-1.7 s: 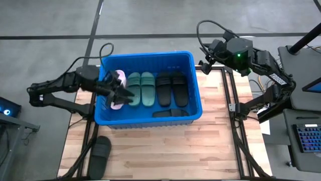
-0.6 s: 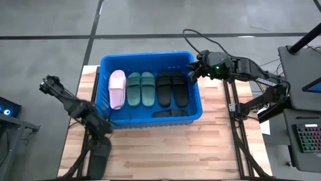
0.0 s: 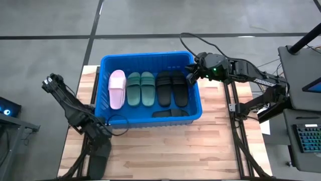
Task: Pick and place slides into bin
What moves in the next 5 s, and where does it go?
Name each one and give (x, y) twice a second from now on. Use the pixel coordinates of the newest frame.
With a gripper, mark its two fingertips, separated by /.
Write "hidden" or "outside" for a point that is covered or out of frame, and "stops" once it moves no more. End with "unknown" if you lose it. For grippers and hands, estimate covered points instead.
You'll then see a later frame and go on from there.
black slide sandal: (100, 158) (100, 158) (100, 158) (100, 158) (100, 158) (99, 161) (101, 158) (102, 143) (97, 137) (103, 147) (106, 145)
robot's left gripper: (102, 141)/(101, 151) (97, 146)/(96, 156) (98, 144)/(98, 155) (100, 150)/(100, 160) (101, 148)/(102, 157) (100, 151)/(100, 152) (102, 149)/(102, 149) (108, 129)/(108, 129) (104, 126)/(104, 126) (109, 135)/(109, 135) (111, 134)/(111, 134)
robot's right gripper: (185, 68)/(187, 66) (185, 68)/(187, 66) (185, 67)/(187, 66) (185, 67)/(187, 66) (185, 68)/(187, 66) (185, 67)/(186, 66) (185, 67)/(186, 66) (178, 70)/(180, 68) (164, 99)/(162, 93) (140, 120)/(135, 111) (138, 124)/(134, 118)

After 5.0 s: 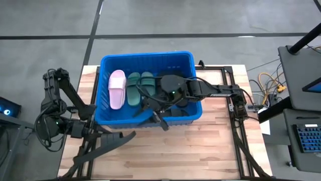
black slide sandal: (106, 145) (110, 141) (114, 137) (116, 131) (119, 117) (128, 95) (139, 78) (144, 64) stops
robot's left gripper: (111, 134)/(111, 134) (113, 127)/(113, 127) (121, 122)/(121, 122) (120, 119)/(120, 119) (112, 104)/(112, 112) (105, 99)/(102, 102) (95, 85)/(89, 93) (113, 122)/(106, 132) (108, 89)/(107, 93) (91, 90)/(90, 91) (119, 105)/(119, 105)
robot's right gripper: (138, 124)/(134, 118) (140, 130)/(135, 120) (140, 129)/(134, 120) (136, 124)/(136, 123) (138, 116)/(138, 115) (146, 99)/(145, 98) (153, 81)/(153, 80) (159, 70)/(159, 69) (160, 71)/(160, 70) (159, 74)/(159, 73) (158, 73)/(158, 72)

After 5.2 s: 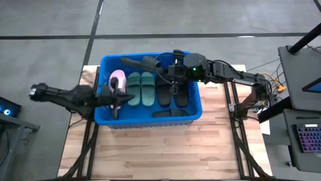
black slide sandal: (144, 64) (144, 67) (145, 73) (146, 79) (145, 86) (145, 91) (148, 95) (149, 98) stops
robot's left gripper: (134, 96)/(134, 96) (125, 84)/(125, 84) (106, 76)/(106, 76) (120, 76)/(117, 77) (129, 85)/(128, 83) (142, 88)/(142, 85) (139, 89)/(139, 86) (135, 90)/(135, 88) (147, 97)/(147, 94) (139, 99)/(141, 97) (149, 97)/(150, 95)
robot's right gripper: (159, 72)/(159, 71) (161, 73)/(161, 72) (162, 76)/(162, 75) (162, 81)/(162, 80) (161, 88)/(161, 87) (160, 90)/(160, 90) (164, 96)/(164, 95) stops

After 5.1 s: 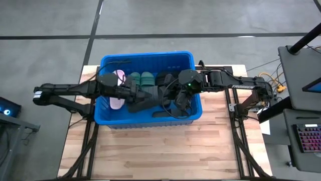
black slide sandal: (150, 99) (149, 98) (147, 96) (138, 96) (131, 102) (128, 111) (127, 115) (126, 115) stops
robot's left gripper: (151, 97)/(152, 95) (152, 97)/(152, 96) (151, 94)/(151, 94) (144, 98)/(144, 98) (137, 102)/(137, 102) (137, 113)/(137, 113) (133, 121)/(133, 121) (132, 122)/(133, 122) (130, 124)/(133, 125) (124, 122)/(128, 123) (119, 121)/(124, 122)
robot's right gripper: (164, 98)/(164, 97) (164, 98)/(164, 97) (165, 98)/(163, 95) (171, 91)/(169, 88) (175, 83)/(174, 80) (177, 80)/(177, 77) stops

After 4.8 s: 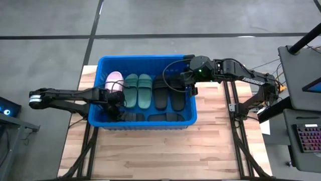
robot's left gripper: (120, 122)/(125, 123) (121, 119)/(125, 120) (122, 113)/(126, 115) (130, 96)/(133, 99) (145, 85)/(146, 89) (147, 76)/(147, 76) (125, 80)/(125, 80) (117, 85)/(117, 85) (115, 88)/(115, 88) (117, 95)/(117, 95) (121, 97)/(121, 97)
robot's right gripper: (178, 78)/(177, 76) (178, 78)/(177, 75) (177, 77)/(177, 74) (178, 71)/(178, 69) (178, 69)/(178, 67) (187, 60)/(187, 58) (190, 57)/(191, 56) (183, 55)/(184, 53) (184, 54)/(185, 53) (192, 53)/(193, 51) (216, 50)/(217, 49)

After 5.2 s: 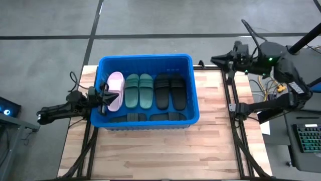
robot's right gripper: (211, 59)/(212, 57) (194, 72)/(195, 71) (200, 84)/(200, 84) (207, 93)/(207, 93) (204, 98)/(204, 98) stops

